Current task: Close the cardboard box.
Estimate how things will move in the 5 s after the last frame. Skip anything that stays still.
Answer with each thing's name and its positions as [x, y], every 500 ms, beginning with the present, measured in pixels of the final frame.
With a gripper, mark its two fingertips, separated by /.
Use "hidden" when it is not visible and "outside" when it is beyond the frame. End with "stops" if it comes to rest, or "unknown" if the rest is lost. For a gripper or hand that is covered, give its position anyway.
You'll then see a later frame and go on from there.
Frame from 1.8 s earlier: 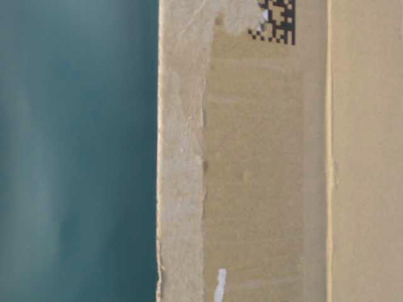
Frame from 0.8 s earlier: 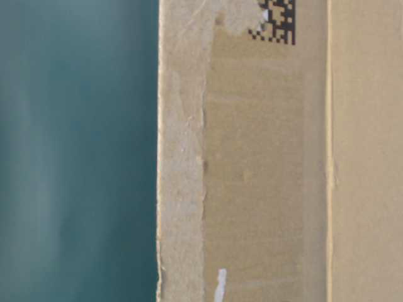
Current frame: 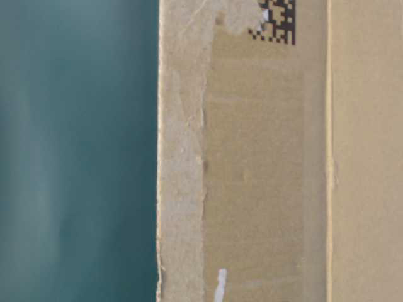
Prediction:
left gripper: outside outside outside outside outside [242, 186]/[242, 189] [248, 184]/[248, 187] stops
right gripper: outside outside outside outside outside outside outside [176, 88]/[181, 83] outside outside [217, 1]/[227, 0]

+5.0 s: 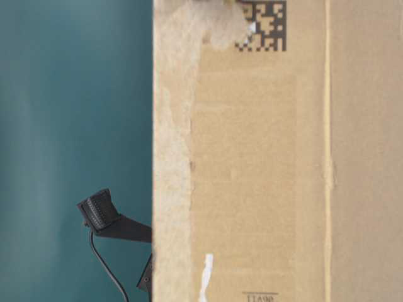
cardboard box: [278, 151] [287, 154] [295, 157] [303, 160] [303, 160] [303, 160] [301, 160] [293, 160] [310, 157] [329, 155] [329, 155]
left gripper: [251, 184]/[251, 187] [212, 170]/[214, 174] [174, 157]/[177, 161] [136, 144]/[140, 147] [170, 176]/[173, 180] [189, 187]/[191, 191] [187, 190]/[189, 194] [174, 195]/[175, 199] [209, 213]/[212, 219] [262, 241]/[266, 248] [266, 243]/[271, 250]
right gripper: [217, 1]/[227, 0] [239, 18]/[248, 15] [260, 34]/[269, 31] [281, 50]/[290, 46] [281, 50]/[290, 46] [281, 51]/[290, 46] [280, 51]/[289, 47] [277, 54]/[286, 50] [276, 56]/[285, 52] [274, 58]/[283, 53] [265, 64]/[274, 60]

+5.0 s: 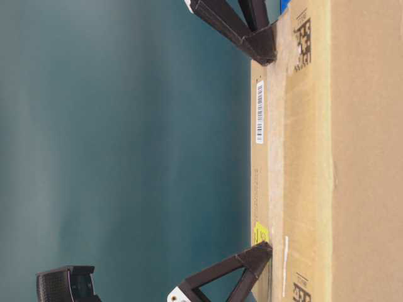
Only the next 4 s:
left gripper: [266, 243]/[271, 250] [265, 247]/[271, 254] [269, 257]/[275, 263] [272, 267]/[279, 272] stops

